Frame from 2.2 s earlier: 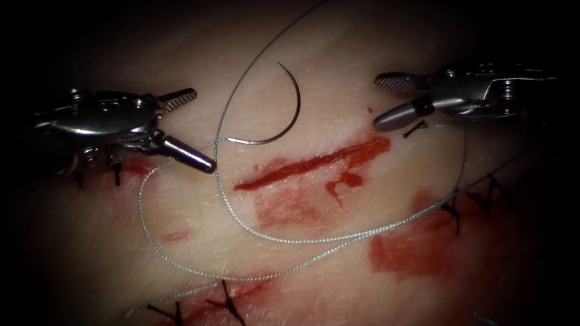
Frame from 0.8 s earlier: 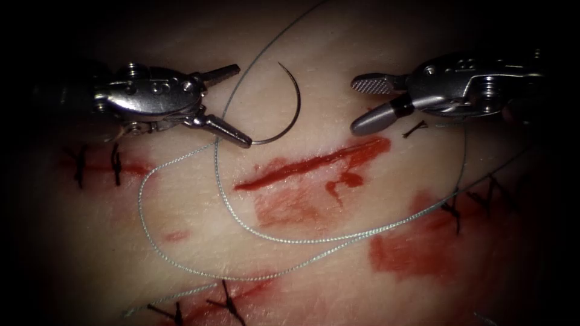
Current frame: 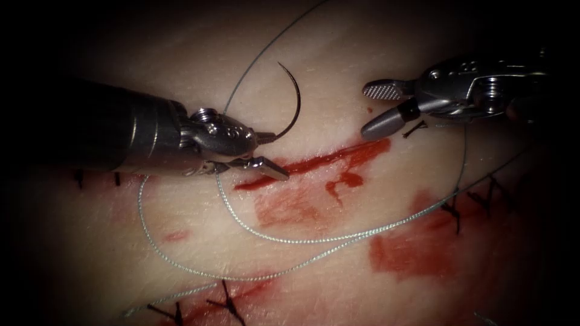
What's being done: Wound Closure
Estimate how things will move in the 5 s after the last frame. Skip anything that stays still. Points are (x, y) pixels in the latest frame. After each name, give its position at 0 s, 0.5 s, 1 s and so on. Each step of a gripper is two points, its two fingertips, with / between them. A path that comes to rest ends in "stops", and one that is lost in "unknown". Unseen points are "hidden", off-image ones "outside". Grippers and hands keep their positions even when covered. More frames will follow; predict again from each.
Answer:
curved suture needle: (277, 114) (277, 115) (277, 118) (293, 127) (314, 170) (331, 194) (348, 218) (359, 235) (346, 222) (367, 164) (366, 146)
pale blue suture thread: (286, 196) (286, 196) (283, 191) (279, 174) (287, 157) (292, 151) (297, 144) (302, 139) (310, 139) (325, 128) (336, 121)
left gripper: (275, 137)/(288, 177) (266, 118)/(291, 163) (270, 139)/(272, 148) (270, 141)/(268, 153) (290, 165)/(287, 175) (311, 183)/(309, 192) (333, 202)/(331, 209) (347, 202)/(345, 222) (333, 131)/(328, 219) (311, 119)/(320, 202) (304, 161)/(314, 189)
right gripper: (363, 90)/(362, 134) (361, 95)/(359, 140) (358, 101)/(356, 146) (376, 99)/(378, 142) (431, 100)/(453, 135) (398, 150)/(419, 175) (365, 199)/(385, 215) (337, 235)/(355, 244) (335, 219)/(338, 225) (356, 157)/(356, 163) (349, 127)/(349, 135)

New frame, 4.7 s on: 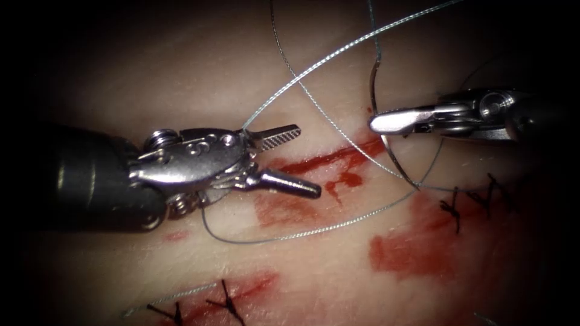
curved suture needle: (385, 129) (353, 158) (320, 155) (309, 160) (307, 166) (309, 168) (315, 165) (321, 157) (328, 150) (324, 141) (303, 133)
pale blue suture thread: (333, 121) (337, 120) (336, 122) (335, 117) (336, 109) (335, 104) (332, 103) (328, 104) (325, 105) (322, 106) (319, 110)
left gripper: (300, 129)/(320, 192) (307, 182)/(310, 187) (322, 189)/(324, 192) (322, 189)/(324, 188) (318, 201)/(320, 197) (322, 214)/(324, 207) (314, 221)/(310, 214) (278, 223)/(264, 219) (242, 224)/(217, 224) (215, 208)/(190, 210) (201, 164)/(191, 169)
right gripper: (371, 120)/(372, 126) (334, 132)/(333, 141) (307, 122)/(306, 131) (301, 114)/(296, 143) (313, 109)/(312, 149) (314, 113)/(316, 149) (307, 115)/(308, 142) (314, 107)/(315, 129) (322, 100)/(321, 116) (319, 93)/(318, 105) (302, 87)/(300, 100)

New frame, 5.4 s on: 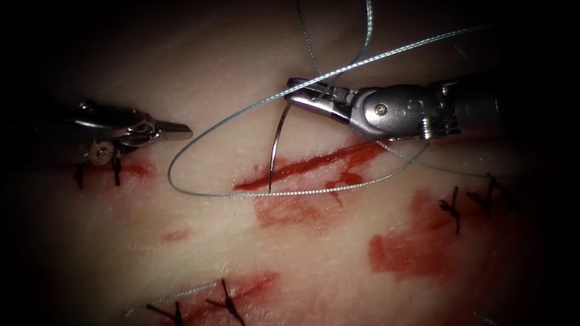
curved suture needle: (286, 126) (285, 101) (275, 108) (270, 116) (270, 124) (271, 128) (269, 136) (267, 142) (265, 144) (263, 147) (260, 157)
pale blue suture thread: (317, 112) (321, 118) (318, 126) (315, 129) (314, 129) (314, 130) (313, 132) (312, 133) (311, 134) (310, 136) (308, 139)
left gripper: (190, 129)/(192, 135) (236, 203)/(238, 209) (244, 220)/(244, 228) (241, 176)/(242, 185) (240, 162)/(242, 170) (243, 145)/(245, 153) (240, 140)/(243, 147) (238, 137)/(241, 144) stops
right gripper: (288, 82)/(285, 95) (290, 64)/(285, 77) (277, 72)/(273, 85) (270, 80)/(267, 94) (267, 84)/(263, 98) (266, 85)/(264, 99) (262, 95)/(260, 108) (259, 101)/(257, 114) (257, 102)/(254, 115) (255, 105)/(252, 118) (251, 115)/(249, 127)

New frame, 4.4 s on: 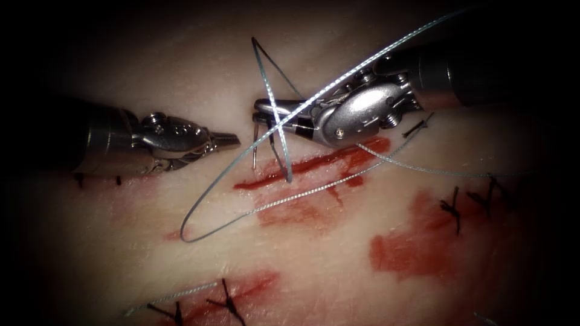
curved suture needle: (264, 145) (261, 155) (257, 166) (257, 167) (260, 146) (262, 137) (263, 131) (262, 139) (262, 152) (263, 164) (265, 162)
pale blue suture thread: (310, 135) (308, 138) (306, 142) (304, 139) (298, 114) (295, 103) (292, 96) (301, 97) (317, 101) stops
left gripper: (237, 137)/(240, 144) (237, 136)/(240, 144) (237, 136)/(239, 143) (237, 135)/(239, 142) (237, 135)/(239, 143) (237, 135)/(240, 143) (237, 135)/(240, 144) (237, 134)/(240, 143) (237, 131)/(240, 141) (229, 130)/(234, 149) (188, 190)/(189, 201)
right gripper: (256, 103)/(253, 116) (252, 113)/(250, 125) (248, 123)/(247, 134) (247, 126)/(246, 138) (251, 107)/(250, 121) (252, 96)/(251, 111) (253, 88)/(252, 103) (254, 94)/(253, 107) (254, 105)/(254, 116) (252, 118)/(251, 128) (255, 116)/(254, 126)

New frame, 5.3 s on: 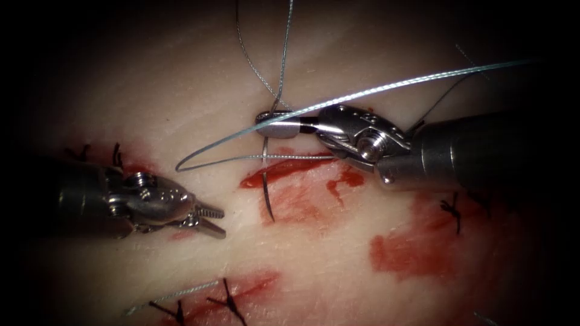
curved suture needle: (267, 163) (268, 164) (269, 165) (268, 165) (268, 164) (272, 192) (235, 176) (205, 141) (177, 99) hidden hidden
pale blue suture thread: (320, 105) (322, 102) (325, 102) (326, 102) (326, 102) (317, 116) (304, 119) (297, 113) (291, 129) (293, 134) (289, 151)
left gripper: (224, 214)/(225, 235) (245, 190)/(244, 217) (268, 178)/(263, 211) (280, 172)/(268, 215) (284, 181)/(275, 210) (290, 204)/(290, 217) (253, 162)/(256, 169) (221, 119)/(222, 125) (188, 81)/(189, 88) outside outside
right gripper: (256, 118)/(256, 128) (258, 119)/(258, 129) (259, 121)/(259, 131) (258, 121)/(258, 131) (258, 120)/(258, 131) (269, 103)/(264, 137) (276, 89)/(267, 138) (238, 131)/(233, 155) (210, 208)/(212, 216) (251, 273)/(254, 282) (325, 304)/(328, 313)

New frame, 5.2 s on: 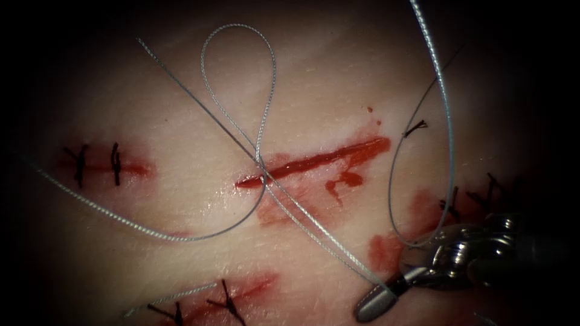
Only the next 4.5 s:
curved suture needle: hidden hidden (159, 197) (124, 159) (132, 168) (129, 167) (124, 165) (116, 172) (140, 211) (165, 250)
pale blue suture thread: (284, 165) (273, 167) (263, 170) (261, 167) (262, 166) (279, 170) (300, 175) (295, 176) (295, 179) (294, 183)
left gripper: outside outside (165, 194)/(159, 205) (128, 158)/(122, 170) (138, 167)/(131, 179) (134, 166)/(127, 179) (128, 163)/(121, 177) (116, 176)/(106, 187) (141, 221)/(130, 235) (166, 266)/(155, 282)
right gripper: (355, 310)/(359, 319) (335, 266)/(338, 278) (314, 223)/(318, 238) (303, 230)/(297, 246) (288, 219)/(275, 239) (410, 196)/(402, 209) (564, 168)/(565, 175) outside outside (446, 151)/(447, 188)

